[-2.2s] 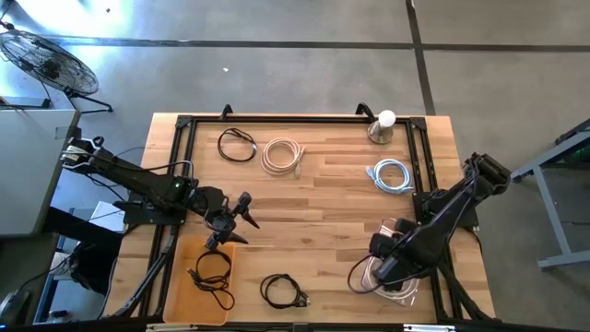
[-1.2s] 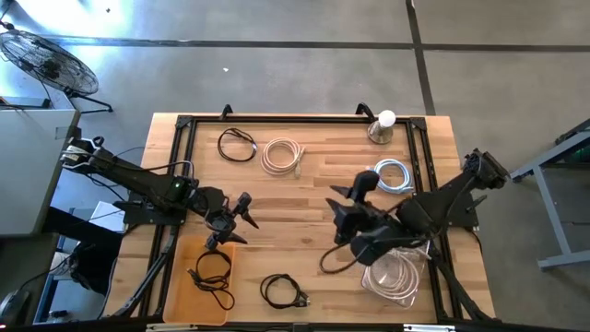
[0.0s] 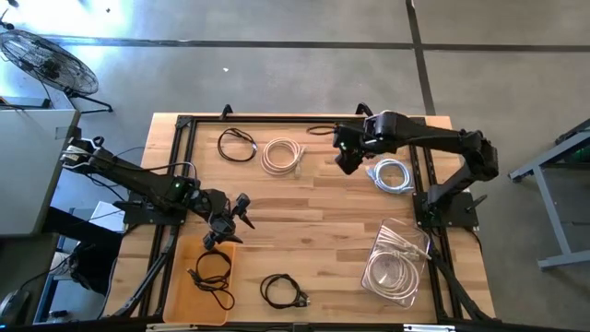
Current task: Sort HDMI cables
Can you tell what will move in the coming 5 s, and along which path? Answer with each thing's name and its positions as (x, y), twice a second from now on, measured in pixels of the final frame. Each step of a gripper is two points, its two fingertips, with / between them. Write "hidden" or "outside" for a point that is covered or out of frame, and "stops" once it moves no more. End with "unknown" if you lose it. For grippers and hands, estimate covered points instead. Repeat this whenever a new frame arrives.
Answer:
light blue coiled cable: (391, 176) (391, 176) (391, 176) (391, 176) (391, 177) (389, 179) (372, 174) (346, 177) (375, 238) (393, 261) (395, 266)
robot's right gripper: (355, 153)/(366, 144) (360, 159)/(370, 150) (376, 177)/(386, 168) (379, 189)/(388, 180) (376, 195)/(385, 187) (378, 194)/(380, 192) (363, 188)/(364, 187) (345, 194)/(346, 192) (373, 261)/(373, 259) (393, 288)/(394, 286) (389, 295)/(389, 293)

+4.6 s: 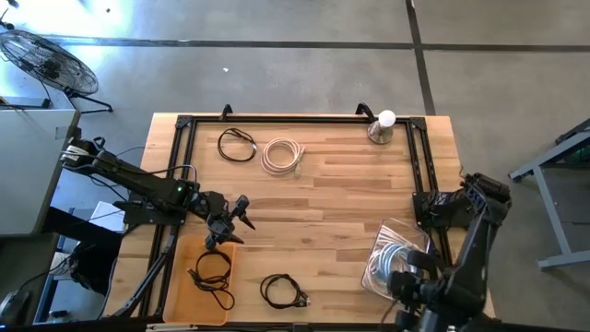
robot's left gripper: (255, 230)/(245, 243) (255, 230)/(244, 243) (255, 230)/(244, 243) (255, 230)/(245, 243) (255, 230)/(245, 243) (255, 230)/(244, 243) (259, 187)/(256, 201) (238, 154)/(236, 169) (227, 132)/(226, 148) (238, 140)/(235, 155) (241, 152)/(239, 166)
robot's right gripper: (395, 287)/(395, 284) (390, 294)/(391, 292) (387, 296)/(390, 285) (385, 289)/(389, 277) (361, 256)/(363, 242) (332, 236)/(335, 222) (321, 208)/(326, 194) (320, 204)/(325, 191) (317, 204)/(320, 192) stops

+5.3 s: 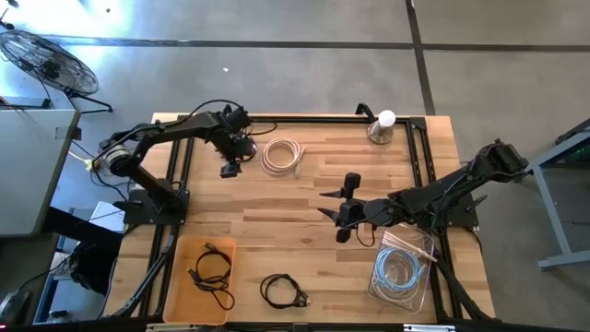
black coiled cable: (237, 145) (237, 145) (237, 145) (238, 148) (239, 151) (230, 170) (212, 222) (201, 260) (203, 264) (205, 268) (206, 268)
robot's left gripper: (242, 159)/(241, 171) (242, 156)/(243, 168) (242, 158)/(242, 167) (241, 163)/(241, 164) (246, 167)/(246, 167) (234, 178)/(234, 179) (218, 238)/(218, 238) (208, 293)/(208, 293) (206, 285)/(206, 286) (209, 271)/(204, 286) (235, 232)/(227, 251)
robot's right gripper: (318, 208)/(320, 195) (317, 213)/(318, 201) (318, 214)/(319, 201) (318, 214)/(319, 201) (319, 217)/(320, 204) (320, 220)/(319, 207) (320, 224)/(319, 211) (319, 229)/(318, 215) (321, 239)/(319, 225) (323, 244)/(321, 231) (324, 245)/(321, 231)

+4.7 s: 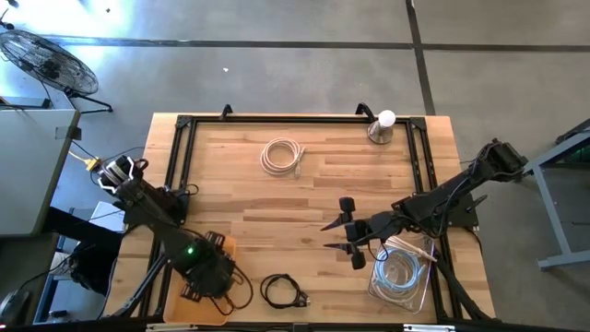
robot's left gripper: (213, 261)/(206, 279) (254, 201)/(248, 219) (272, 157)/(267, 175) (282, 141)/(281, 157) (290, 142)/(287, 159) (289, 142)/(285, 159) (286, 146)/(282, 162) (279, 153)/(275, 168) (280, 160)/(276, 175) (280, 164)/(276, 178) (278, 175)/(277, 176)
robot's right gripper: (323, 245)/(321, 231) (324, 245)/(321, 231) (326, 245)/(323, 231) (331, 234)/(331, 221) (330, 236)/(329, 223) (329, 248)/(326, 235) (326, 241)/(323, 228) stops

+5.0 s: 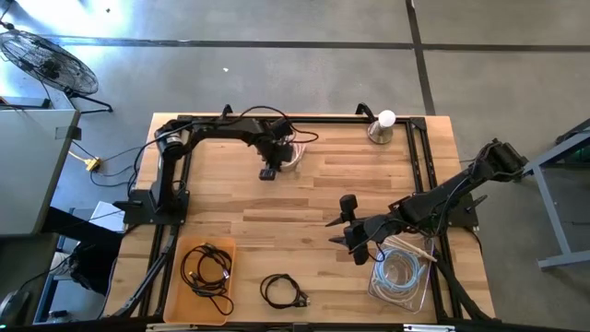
white coiled cable: (284, 153) (290, 162) (296, 168) (301, 172) (301, 173) (301, 173) (301, 174) (301, 175) (306, 181) (309, 187) (311, 193)
robot's left gripper: (278, 175)/(277, 176) (285, 181)/(284, 182) (294, 187)/(293, 187) (294, 188)/(294, 189) (294, 188)/(294, 189) (295, 190)/(294, 191) (295, 190)/(294, 191) (295, 190)/(294, 191) (297, 193)/(297, 193) (300, 200)/(299, 200) (300, 205)/(299, 206)
robot's right gripper: (328, 239)/(325, 227) (328, 238)/(325, 226) (322, 223)/(321, 211) (320, 210)/(320, 198) (321, 217)/(319, 204) (319, 190)/(322, 178) (317, 200)/(318, 188) (316, 196)/(319, 183) (318, 193)/(320, 181) (324, 200)/(322, 190) (326, 204)/(324, 194)

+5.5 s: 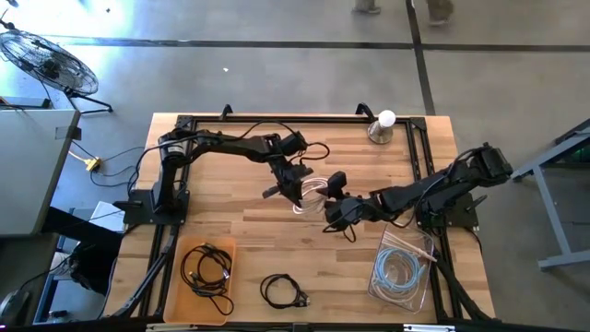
white coiled cable: (312, 195) (315, 192) (318, 189) (332, 215) (346, 241) (381, 279) (389, 286) (392, 286) (395, 288) (398, 290) (399, 290)
robot's left gripper: (302, 207)/(301, 207) (305, 204)/(303, 206) (311, 184)/(309, 187) (301, 163)/(299, 167) (289, 180)/(286, 184) (282, 196)/(279, 199) (282, 199)/(280, 203) (282, 208)/(279, 212) (279, 220)/(276, 224) stops
robot's right gripper: (318, 200)/(317, 191) (321, 191)/(321, 188) (326, 189)/(326, 185) (322, 191)/(323, 187) (348, 209)/(349, 204) (394, 273)/(392, 267) (401, 276)/(400, 271) (403, 283)/(403, 279) (401, 279)/(402, 275) (402, 275)/(404, 272) (396, 281)/(400, 271)

